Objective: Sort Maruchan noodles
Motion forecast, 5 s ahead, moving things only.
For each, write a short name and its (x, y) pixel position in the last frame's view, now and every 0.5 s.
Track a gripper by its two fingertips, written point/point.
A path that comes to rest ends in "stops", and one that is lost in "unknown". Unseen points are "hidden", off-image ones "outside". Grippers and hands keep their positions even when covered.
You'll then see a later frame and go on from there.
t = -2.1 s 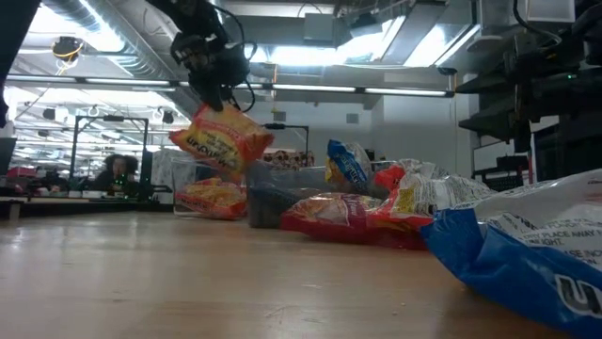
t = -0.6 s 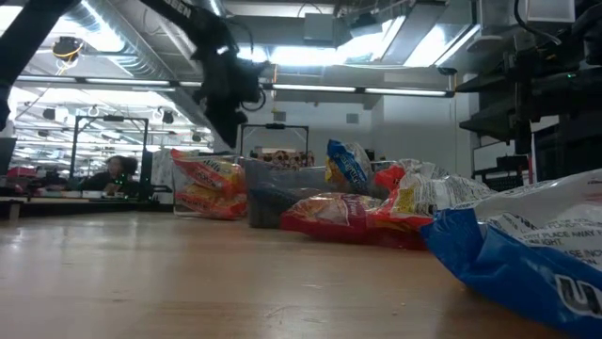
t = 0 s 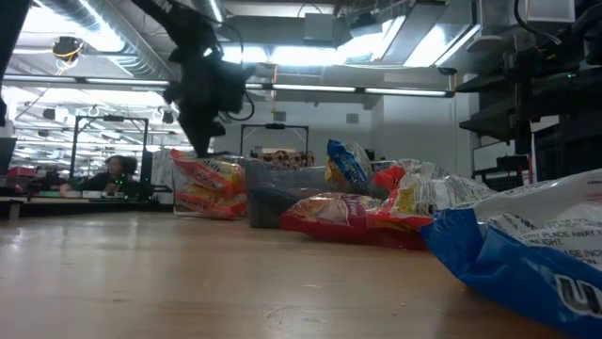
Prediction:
orange and white ramen packet: (429, 198) (429, 198) (429, 198) (429, 198) (429, 198) (429, 198) (428, 200) (424, 202) (412, 153) (395, 69) (360, 61)
robot's left gripper: (204, 157)/(203, 156) (212, 176)/(212, 176) (275, 66)/(274, 63) (382, 41)/(380, 22) (431, 87)/(432, 61) (441, 116)/(453, 98) (416, 180)/(445, 176) (420, 199)/(443, 190) (467, 138)/(468, 138) (430, 44)/(430, 44) (319, 33)/(319, 33)
robot's right gripper: (457, 89)/(462, 123) (457, 89)/(462, 123) (457, 88)/(461, 123) (463, 82)/(459, 121) (464, 82)/(459, 121) (464, 82)/(459, 121) (465, 81)/(459, 120) (465, 80)/(459, 119) (465, 81)/(459, 120) stops

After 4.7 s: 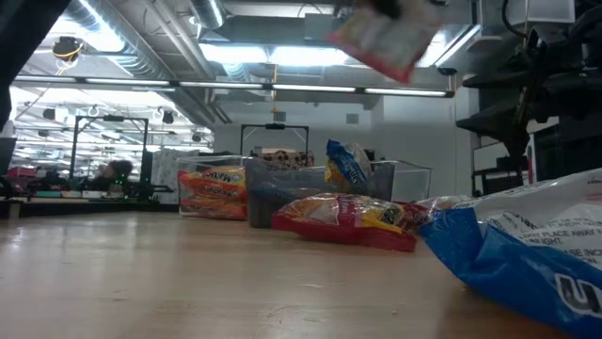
orange and white ramen packet: (388, 36) (342, 78) (297, 121) (251, 164) (256, 168) (256, 169) (256, 171) (256, 172) stops
robot's left gripper: (396, 17)/(396, 17) (291, 56)/(291, 56) (258, 110)/(258, 110) (252, 152)/(252, 152) (264, 153)/(264, 157) (266, 141)/(267, 147) (266, 121)/(272, 122) (249, 161)/(257, 159) (244, 163)/(249, 165) (266, 150)/(269, 150) (269, 155)/(269, 155)

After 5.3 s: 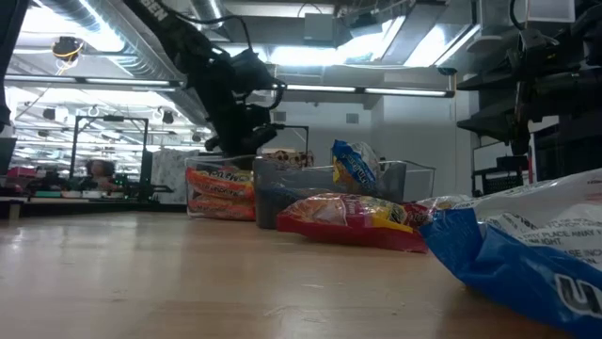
red and yellow ramen packet: (350, 222) (350, 222) (350, 222) (350, 222) (350, 222) (350, 222) (350, 222) (359, 222) (383, 222) (407, 222) (435, 222)
robot's left gripper: (257, 179)/(257, 179) (282, 116)/(282, 116) outside (293, 68)/(299, 56) (301, 125)/(312, 110) (300, 129)/(317, 112) (305, 142)/(325, 119) (293, 194)/(331, 156) (289, 201)/(325, 174) (329, 241)/(368, 206) (387, 235)/(405, 217)
robot's right gripper: (458, 87)/(460, 122) (458, 86)/(459, 122) (457, 134)/(463, 165) (473, 159)/(477, 187) stops

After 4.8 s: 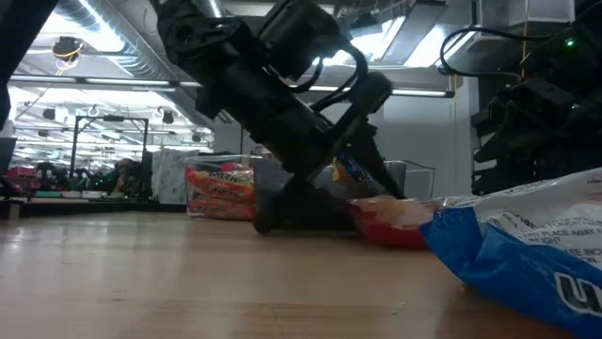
red and yellow ramen packet: (421, 222) (455, 222) (484, 104) (416, 8) (390, 67) (364, 127) (374, 155) (379, 168) (384, 178) (386, 203) (386, 208)
robot's left gripper: (367, 240)/(397, 211) (411, 210)/(419, 200) (432, 97)/(432, 95) (390, 0)/outside (337, 76)/(338, 76) (349, 114)/(350, 113) (368, 138)/(368, 138) (372, 155)/(372, 155) (373, 161)/(374, 160) (360, 164)/(364, 164) (359, 59)/(362, 50)
robot's right gripper: (477, 157)/(476, 185) (477, 157)/(477, 186) (477, 157)/(477, 186) (476, 157)/(476, 185) (472, 160)/(474, 186) (465, 164)/(475, 187) (462, 164)/(475, 188) (461, 164)/(475, 188) (461, 164)/(475, 188) (461, 164)/(475, 188) (463, 170)/(478, 193)

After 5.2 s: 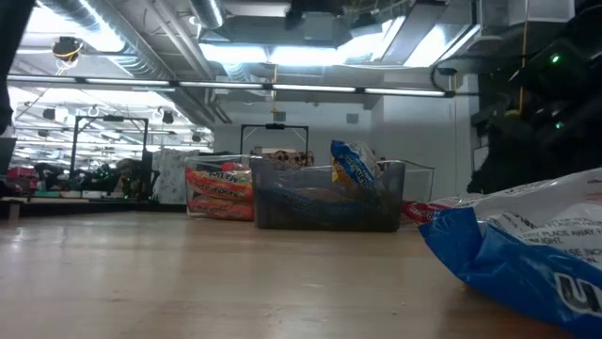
red roast beef ramen packet: (457, 215) (457, 215) (457, 215) (412, 215) (364, 215) (323, 216) (323, 216) (322, 216) (318, 216) (313, 210) (319, 164)
robot's left gripper: (345, 14)/(348, 3) outside outside outside outside outside outside outside (217, 59)/(227, 31) (205, 157)/(218, 131) (225, 122)/(237, 92)
robot's right gripper: (469, 188)/(485, 208) (471, 211)/(492, 229) (462, 135)/(479, 157) (526, 156)/(528, 157) (487, 222)/(488, 222) (347, 111)/(347, 111) (445, 136)/(451, 140) (356, 177)/(406, 208) (320, 193)/(372, 230) (322, 201)/(354, 225) (312, 190)/(329, 206)

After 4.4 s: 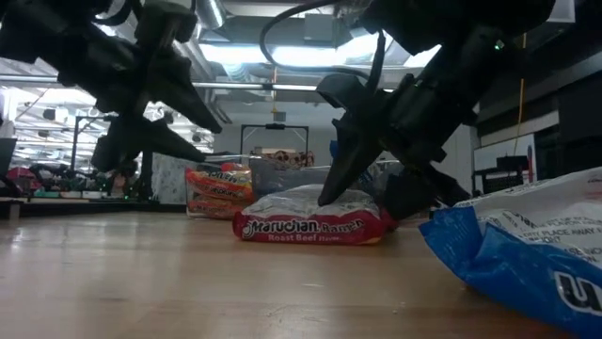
red roast beef ramen packet: (312, 216) (318, 170) (324, 124) (332, 79) (349, 35) (358, 8) (358, 1) (354, 0) (347, 0) (343, 0) hidden
robot's left gripper: (206, 155)/(220, 130) (224, 127)/(235, 97) (236, 76)/(242, 37) outside (275, 10)/outside (285, 9)/outside (288, 31)/(287, 1) (289, 42)/outside (287, 32)/outside outside outside
robot's right gripper: (321, 200)/(358, 227) (316, 196)/(333, 211) (300, 109)/(313, 130) (345, 51)/(351, 64) outside/(369, 11) outside outside outside outside outside outside

